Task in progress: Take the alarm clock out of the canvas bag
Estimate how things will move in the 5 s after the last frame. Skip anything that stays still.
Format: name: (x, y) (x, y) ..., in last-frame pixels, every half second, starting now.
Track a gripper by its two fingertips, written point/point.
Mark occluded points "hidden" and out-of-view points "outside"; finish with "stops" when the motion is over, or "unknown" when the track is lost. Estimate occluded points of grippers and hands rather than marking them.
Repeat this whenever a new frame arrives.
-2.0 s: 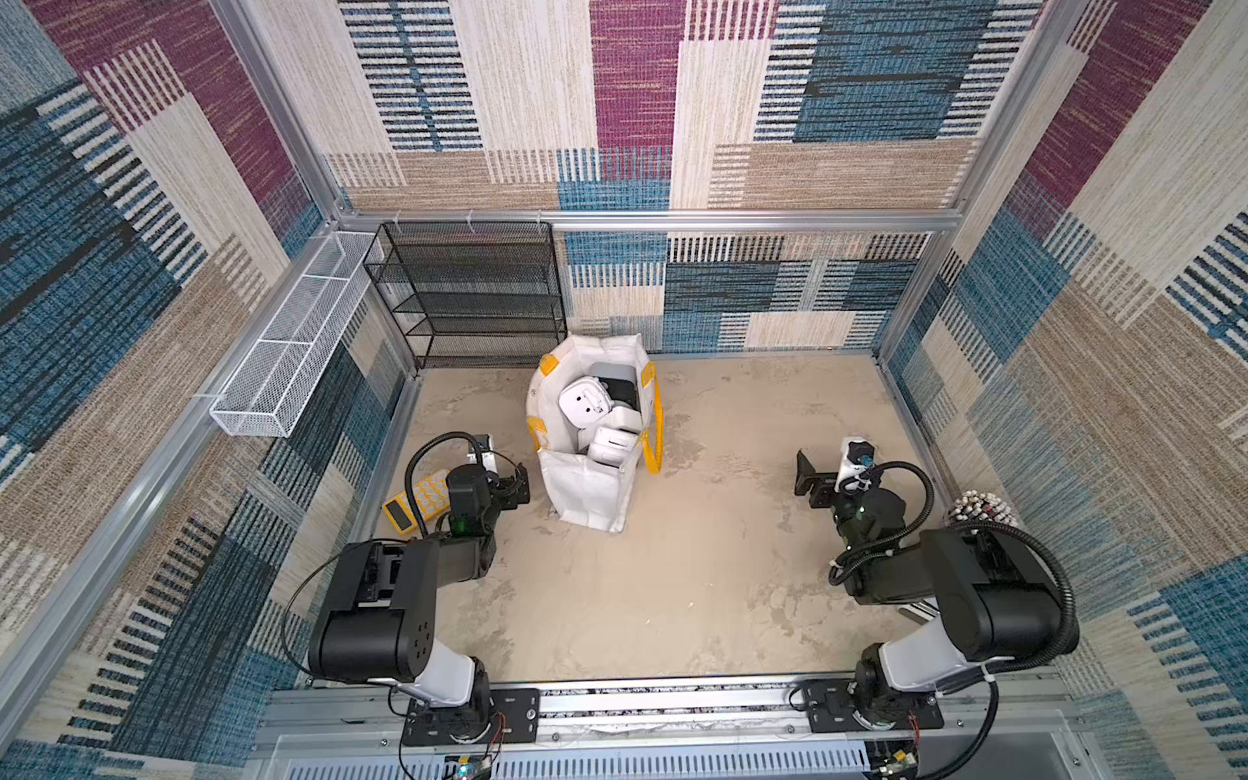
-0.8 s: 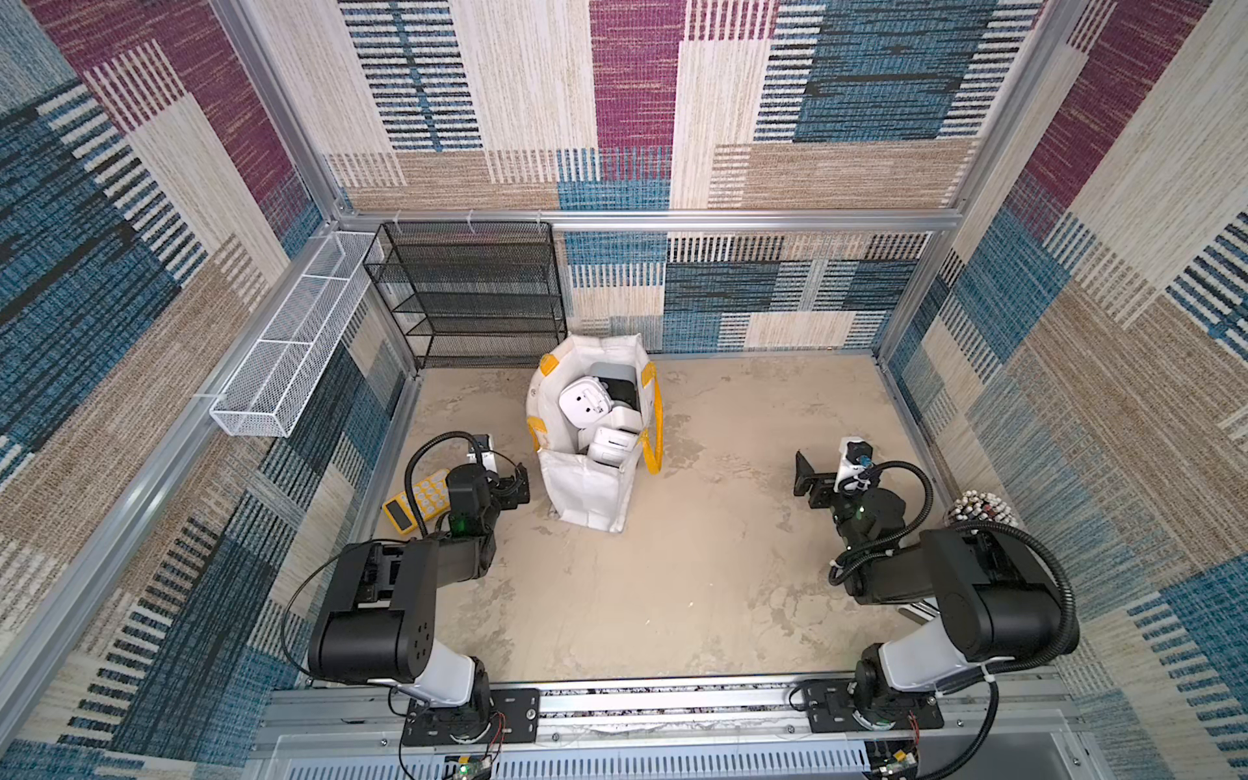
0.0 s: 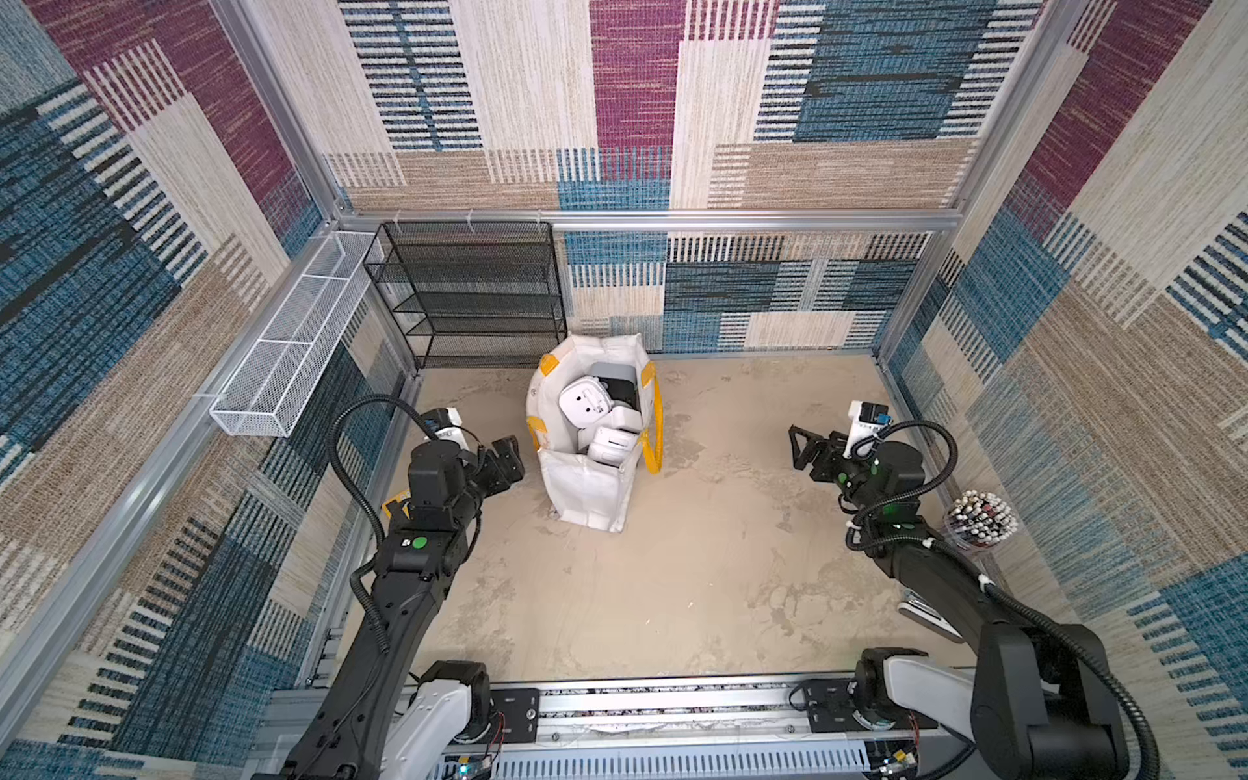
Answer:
white canvas bag with yellow handles: (593, 429) (593, 429) (593, 429) (595, 429) (602, 425) (608, 421) (618, 423) (633, 428) (647, 437) (655, 443) (657, 450)
white square alarm clock: (583, 402) (583, 402) (583, 402) (583, 402) (592, 397) (601, 392) (616, 395) (645, 408) (665, 421) (669, 431) (677, 445)
white rectangular digital alarm clock: (612, 447) (612, 447) (612, 447) (612, 447) (615, 445) (618, 443) (629, 450) (641, 459) (649, 466) stops
robot's left gripper: (469, 457)/(514, 439) (501, 448)/(544, 432) (527, 438)/(557, 427) (539, 434)/(552, 430) (549, 422)/(552, 421) (563, 410)/(567, 410) (583, 417)/(586, 417) (610, 431)/(613, 432) (625, 448)/(629, 449) (628, 463)/(631, 464) (634, 477)/(636, 478)
robot's right gripper: (792, 428)/(831, 433) (779, 447)/(811, 454) (776, 452)/(808, 458) (779, 452)/(812, 458) (780, 457)/(814, 460) (775, 458)/(803, 459) (758, 442)/(780, 442) (722, 447)/(744, 441) (698, 450)/(720, 444) (685, 464)/(710, 454) (693, 473)/(725, 456)

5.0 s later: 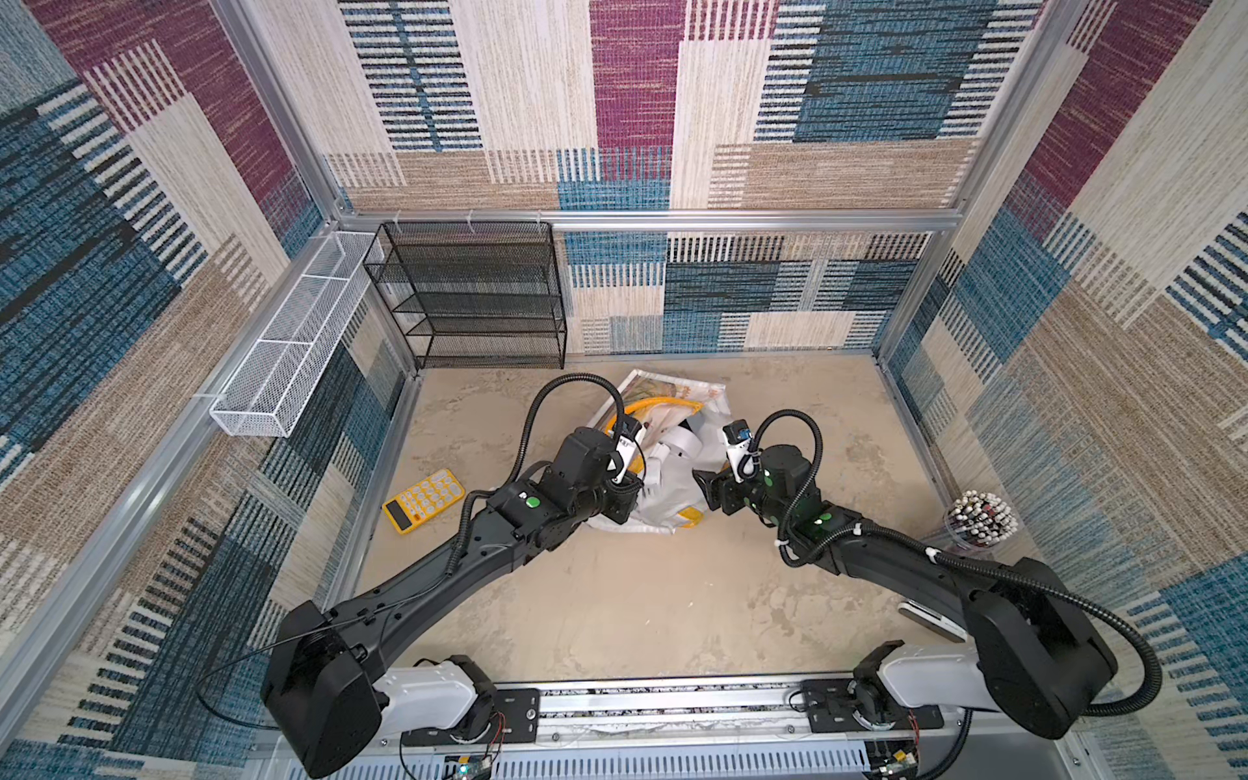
white rectangular digital alarm clock: (651, 474) (649, 476) (649, 486) (643, 489) (645, 491) (647, 492) (649, 493) (647, 493) stops
robot's left gripper: (634, 477)/(636, 478) (626, 478)/(629, 480) (623, 488)/(626, 490) (617, 481)/(619, 483) (621, 473)/(623, 474) (623, 472)/(626, 473) (624, 473)/(627, 474) (622, 472)/(625, 474) (620, 472)/(622, 473) (612, 468)/(615, 469) (607, 466)/(610, 467)
robot's right gripper: (693, 473)/(725, 456) (693, 473)/(726, 452) (685, 472)/(717, 447) (683, 470)/(714, 444) (688, 468)/(720, 443) (680, 461)/(710, 434) (674, 465)/(698, 437) (674, 468)/(693, 444) (671, 465)/(683, 450) (674, 468)/(687, 453) (685, 465)/(700, 451)

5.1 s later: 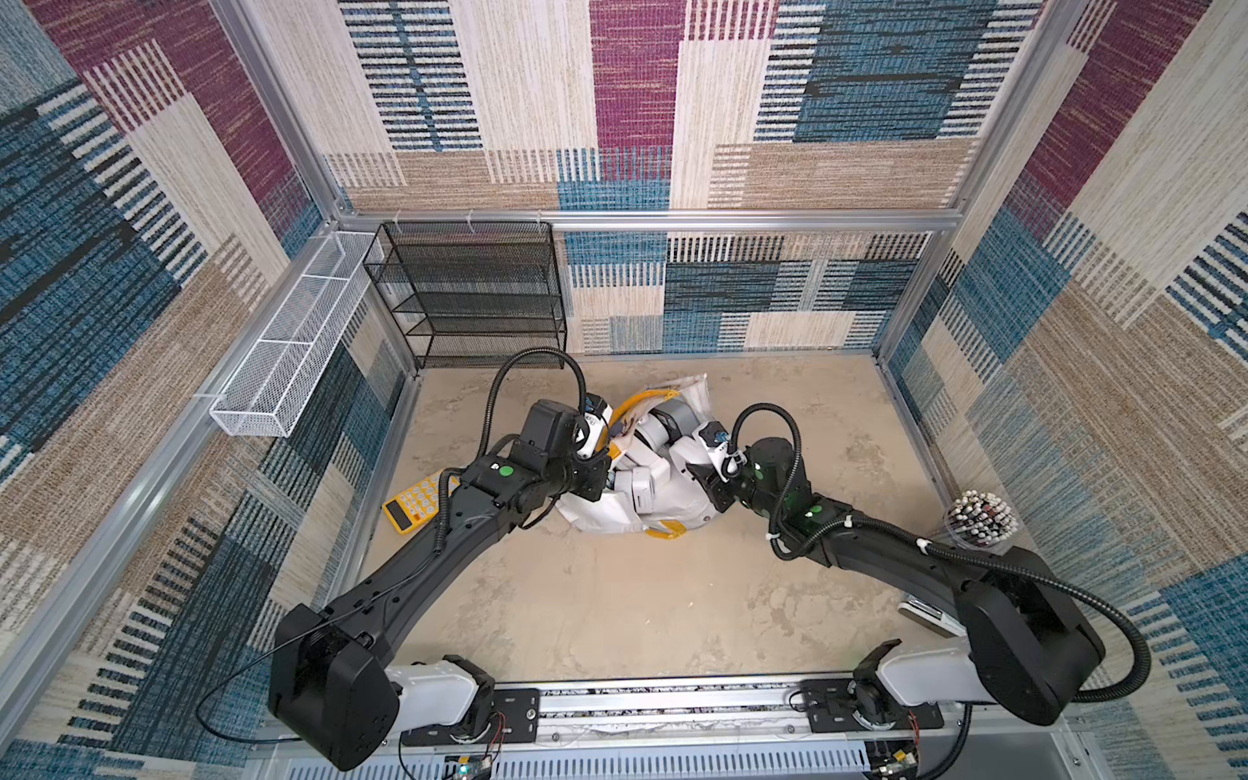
white square alarm clock: (688, 454) (704, 458) (734, 449) (760, 443) (780, 443) (789, 447) (785, 450) (779, 453) (774, 456) stops
robot's left gripper: (605, 465)/(608, 466) (604, 466)/(607, 467) (599, 465)/(602, 466) (586, 462)/(589, 463) (570, 466)/(574, 467) (552, 468)/(555, 469) stops
robot's right gripper: (688, 465)/(703, 451) (703, 470)/(719, 456) (722, 464)/(739, 451) (757, 448)/(778, 438) (768, 451)/(788, 445) (782, 451)/(803, 448) (778, 448)/(798, 444) (770, 450)/(793, 445) (762, 455)/(791, 448) stops

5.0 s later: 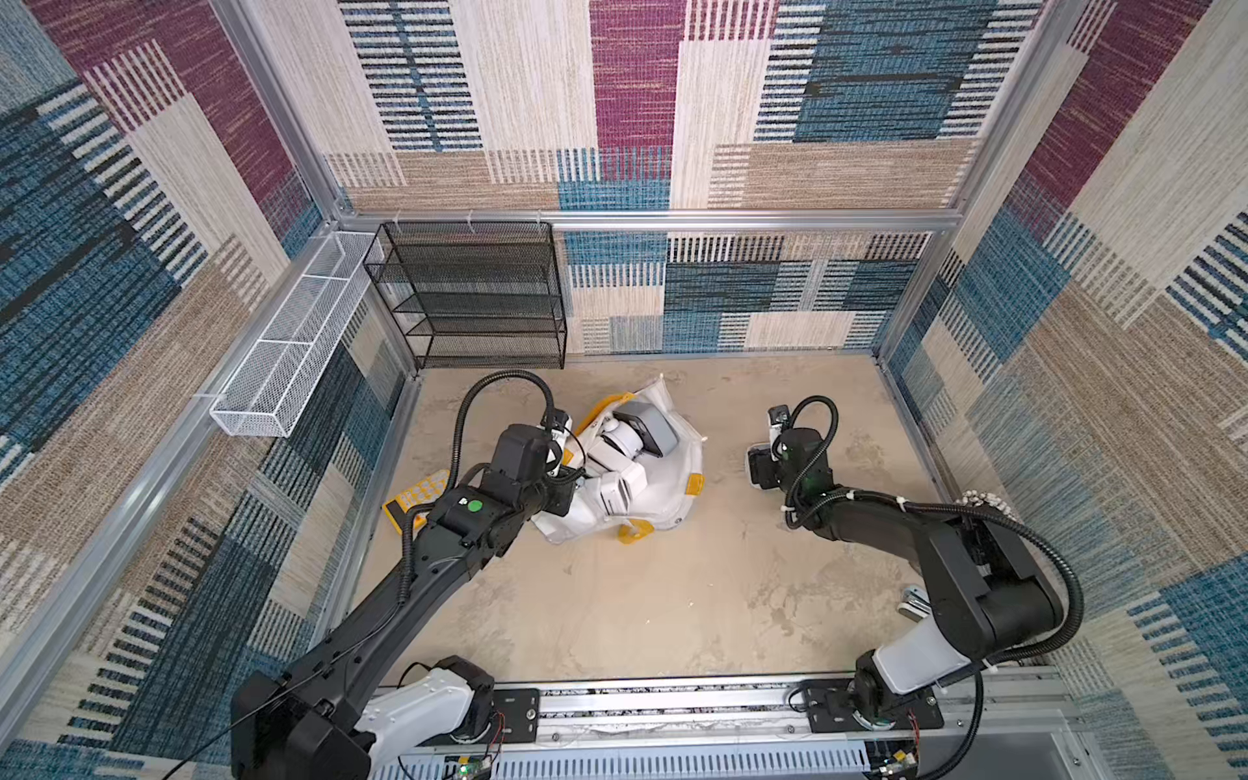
robot's left gripper: (561, 470)/(564, 472) (561, 471)/(564, 472) (560, 470)/(563, 471) (565, 466)/(568, 467) (568, 456)/(571, 457) (573, 437)/(576, 438) (586, 442)/(589, 443) (588, 465)/(591, 466) stops
robot's right gripper: (753, 452)/(790, 444) (748, 448)/(786, 446) (712, 461)/(740, 458) (653, 481)/(677, 474) (616, 502)/(641, 495) (602, 527)/(625, 518) (592, 532)/(617, 521) (593, 517)/(629, 502) (592, 506)/(633, 495) (609, 495)/(646, 492) (610, 492)/(643, 492)

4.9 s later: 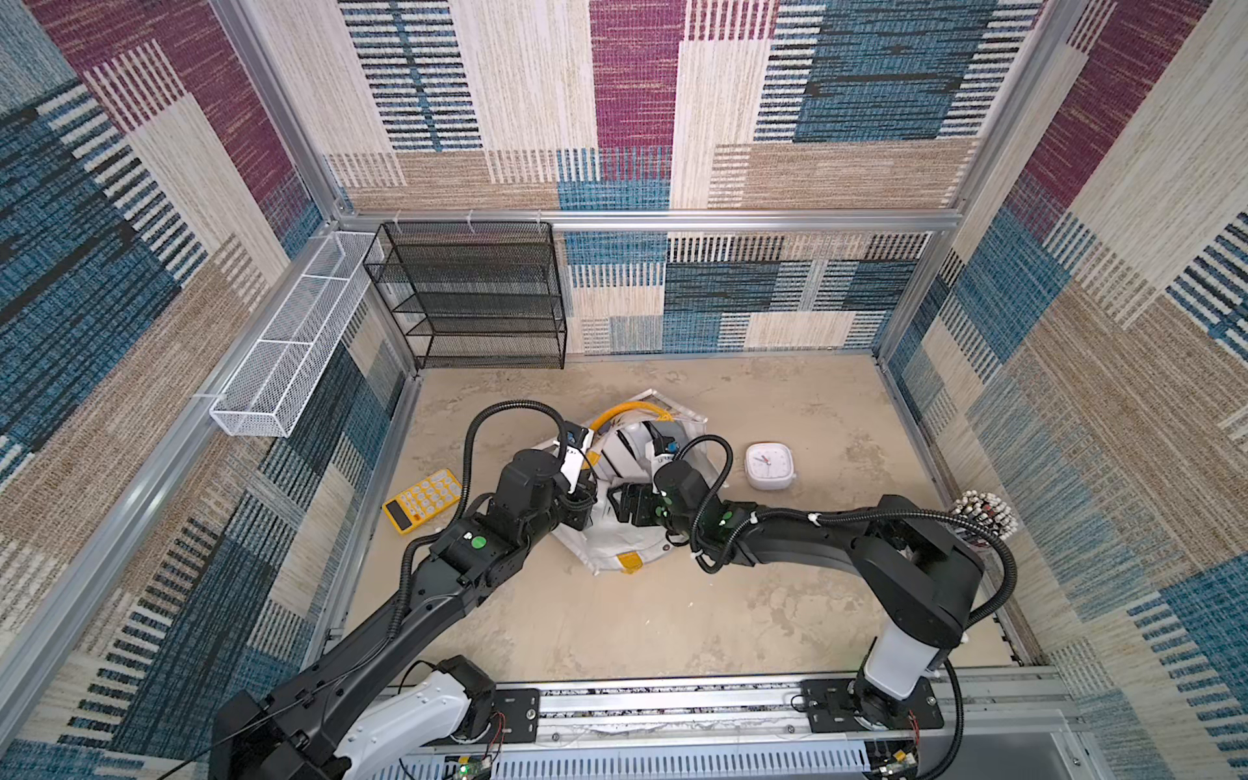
white rectangular digital alarm clock: (624, 499) (624, 499) (624, 499) (624, 499) (624, 499) (625, 499) (629, 499) (636, 498) (647, 499) (671, 497) (712, 488)
robot's right gripper: (610, 492)/(643, 492) (606, 492)/(638, 492) (612, 493)/(639, 494) (616, 492)/(635, 492) (616, 491)/(632, 491) (616, 497)/(634, 496) (621, 503)/(634, 503) (627, 500)/(639, 499) (641, 499)/(654, 497) (664, 502)/(676, 498) (708, 491)/(720, 488)

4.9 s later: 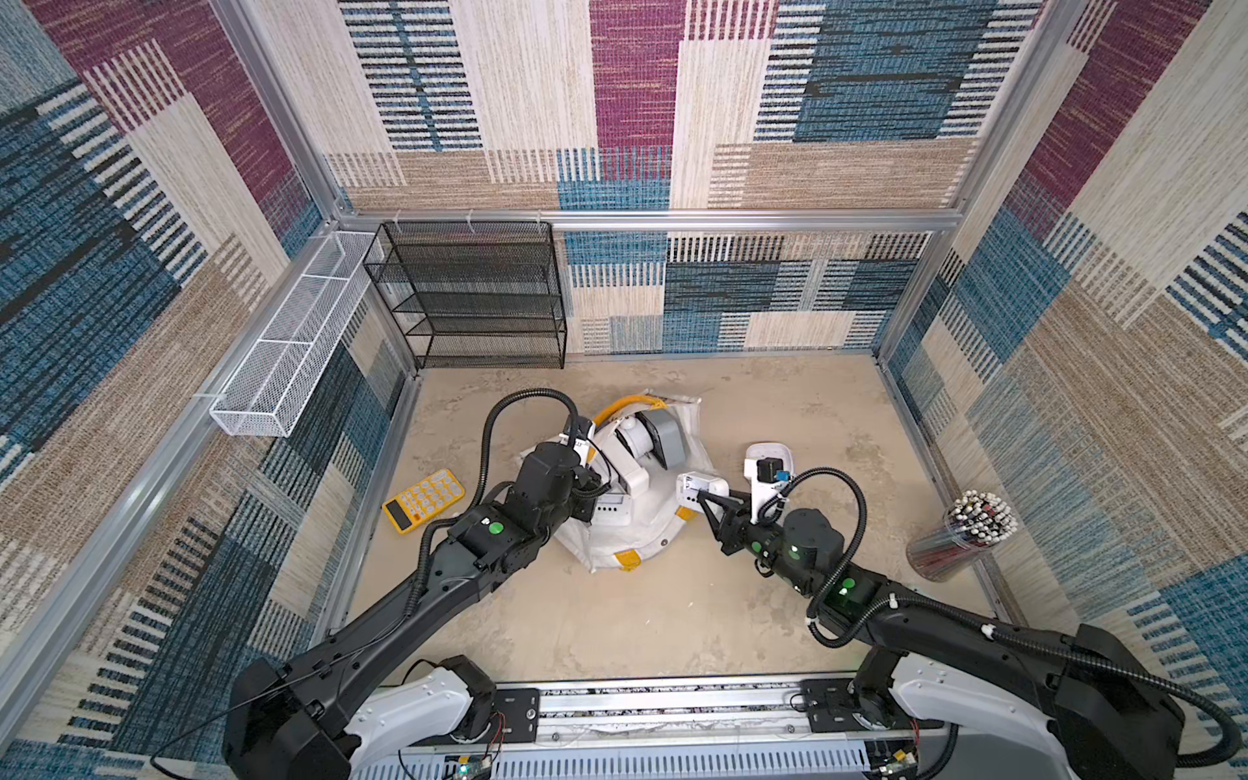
white rectangular digital alarm clock: (702, 489) (751, 482) (757, 491) (763, 500) stops
robot's right gripper: (698, 495)/(710, 491) (746, 484)/(758, 485) (756, 492)/(766, 497) (760, 498)/(770, 505) (765, 499)/(775, 507) (768, 493)/(780, 505) (764, 486)/(787, 508) (769, 484)/(797, 510) (773, 481)/(799, 506) (757, 482)/(780, 497) (723, 484)/(744, 492)

